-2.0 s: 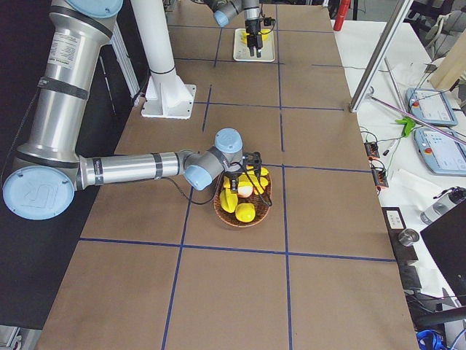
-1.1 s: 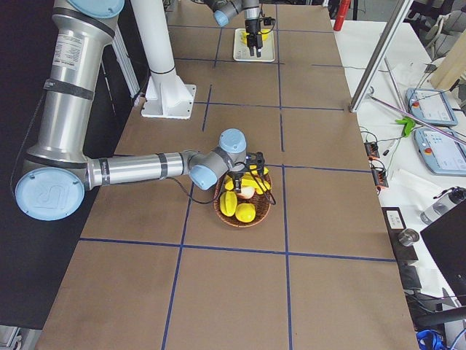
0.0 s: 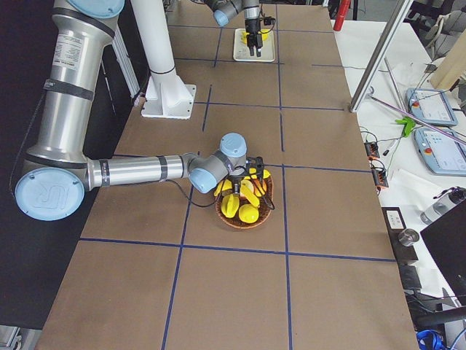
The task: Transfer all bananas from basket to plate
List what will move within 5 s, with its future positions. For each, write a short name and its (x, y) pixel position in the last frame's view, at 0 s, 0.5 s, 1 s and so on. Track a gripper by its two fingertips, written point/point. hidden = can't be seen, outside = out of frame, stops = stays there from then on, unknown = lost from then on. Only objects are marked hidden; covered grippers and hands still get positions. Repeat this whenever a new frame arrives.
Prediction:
curved yellow banana: (237, 189) (247, 167) (256, 146) (266, 124) (258, 99) (250, 78) (246, 72) (243, 66) (243, 66) (244, 65) (250, 57)
robot's left gripper: (252, 57)/(258, 58) (252, 57)/(258, 58) (252, 57)/(258, 57) (252, 56)/(258, 56) (252, 55)/(257, 53) (252, 56)/(256, 52) (249, 63)/(252, 59) (242, 68)/(245, 65) (241, 71)/(243, 69) (243, 71)/(244, 69) (251, 66)/(252, 64)
robot's right gripper: (236, 180)/(237, 193) (239, 180)/(239, 187) (246, 162)/(246, 169) (261, 121)/(262, 128) (251, 91)/(253, 97) (238, 76)/(240, 81) (232, 69)/(235, 74) (231, 67)/(234, 72) (231, 67)/(234, 72) (229, 65)/(234, 76) (229, 59)/(236, 76)

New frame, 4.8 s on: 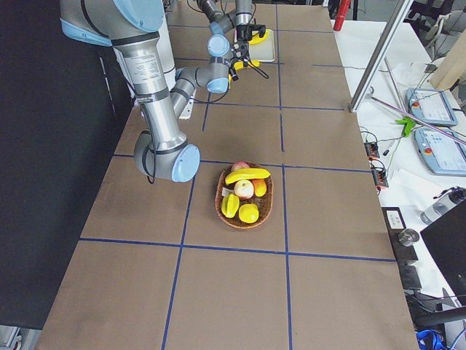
curved yellow banana: (244, 65) (257, 48) (262, 39) (261, 34) (260, 31) (258, 34) (258, 39) (257, 44) stops
long yellow banana: (248, 174) (248, 174) (248, 174) (248, 174) (248, 174) (248, 174) (248, 174) (248, 174) (248, 174) (248, 174) (250, 160)
robot's left gripper: (245, 70)/(246, 68) (260, 55)/(262, 54) (262, 36)/(264, 36) (263, 32)/(265, 32) (260, 33)/(262, 33) (257, 33)/(260, 34) (255, 31)/(260, 32) (258, 29)/(262, 30) stops
robot's right gripper: (227, 60)/(235, 76) (238, 62)/(245, 79) (258, 74)/(262, 93) (263, 83)/(265, 101) (263, 85)/(265, 104) (263, 88)/(264, 106) (262, 96)/(263, 114) (257, 122)/(257, 141) (248, 152)/(248, 170) (243, 164)/(244, 180) (241, 170)/(242, 179)

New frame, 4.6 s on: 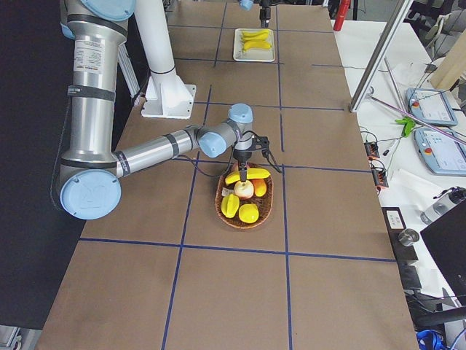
long yellow banana: (248, 174) (251, 155) (255, 136) (258, 118) (252, 90) (246, 67) (244, 65) (242, 63) (242, 62) (243, 62) (247, 61)
robot's left gripper: (261, 29)/(265, 29) (262, 29)/(265, 29) (262, 29)/(266, 29) (265, 29)/(270, 29) (271, 27)/(277, 25) (270, 39)/(278, 35) (258, 52)/(266, 47) (248, 64)/(254, 59) (245, 68)/(249, 65) (245, 68)/(247, 66) (252, 69)/(254, 69)
robot's right gripper: (242, 165)/(243, 181) (241, 171)/(241, 178) (242, 161)/(242, 168) (250, 120)/(252, 127) (249, 79)/(250, 86) (237, 64)/(237, 71) (235, 63)/(235, 70) (234, 60)/(235, 67) (234, 60)/(235, 67) (232, 56)/(233, 69) (234, 50)/(235, 69)

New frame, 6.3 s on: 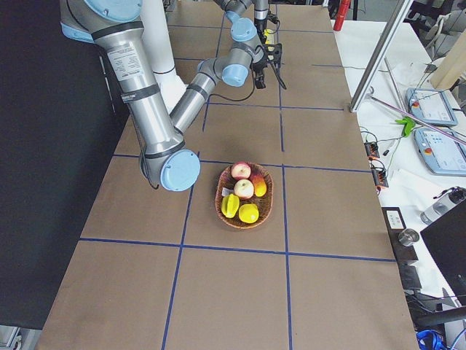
long yellow banana: (258, 38) (258, 45) (258, 52) stops
robot's left gripper: (258, 49)/(260, 51) (259, 47)/(262, 50) (260, 37)/(264, 43) (267, 12)/(268, 17) outside/(263, 1) outside/(255, 1) stops
robot's right gripper: (265, 68)/(264, 87) (269, 72)/(267, 91) (274, 95)/(274, 112) (282, 128)/(286, 146) (282, 173)/(289, 196) (271, 196)/(276, 220) (266, 206)/(269, 232) (258, 212)/(257, 238) (254, 220)/(252, 247) (251, 224)/(249, 251) (250, 224)/(249, 251)

